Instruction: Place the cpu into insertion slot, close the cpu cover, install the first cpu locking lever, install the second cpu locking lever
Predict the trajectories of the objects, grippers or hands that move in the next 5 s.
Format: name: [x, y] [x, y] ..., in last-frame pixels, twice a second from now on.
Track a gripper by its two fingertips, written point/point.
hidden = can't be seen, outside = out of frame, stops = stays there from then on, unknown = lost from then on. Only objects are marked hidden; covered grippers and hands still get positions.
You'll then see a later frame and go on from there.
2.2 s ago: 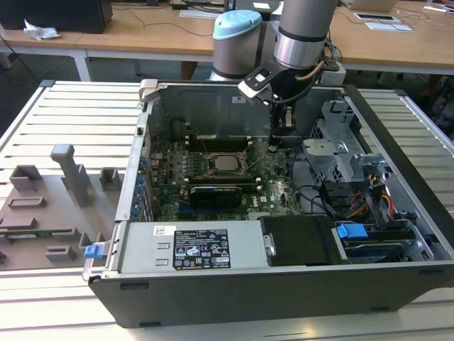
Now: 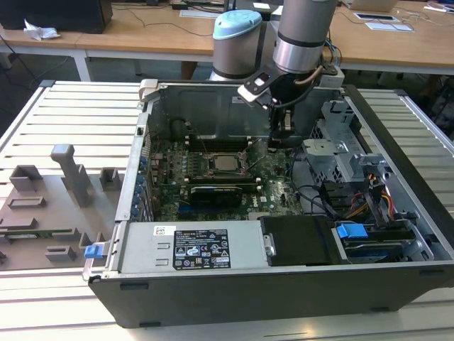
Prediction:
metal CPU socket cover: [254, 153] [254, 153] [254, 153] [253, 153] [252, 153] [251, 152] [249, 152] [247, 151] [243, 151] [239, 152] [235, 154]
gripper: [273, 147]/[273, 147] [273, 149]/[273, 148] [272, 150]/[272, 149] [268, 150]/[268, 149] [266, 150]/[266, 149] [265, 150]/[265, 150] [264, 150]/[264, 150] [261, 150]/[261, 150] [256, 150]/[256, 150] [251, 150]/[251, 150] [244, 150]/[244, 150]

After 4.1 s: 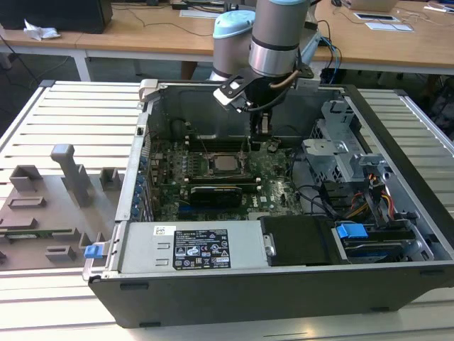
metal CPU socket cover: [242, 151] [238, 152] [234, 155] [230, 160] [227, 163] stops
gripper: [255, 150]/[255, 150] [249, 150]/[249, 150] [243, 150]/[243, 150] [239, 151]/[239, 151] [234, 152]/[234, 152] [228, 155]/[228, 154] [226, 155]/[226, 155] [226, 155]/[226, 155] [226, 155]/[226, 155] [226, 154]/[226, 154] [227, 144]/[227, 144]

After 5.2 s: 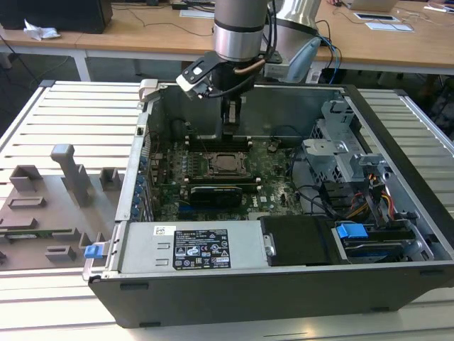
gripper: [227, 141]/[227, 141] [228, 133]/[228, 133] stops

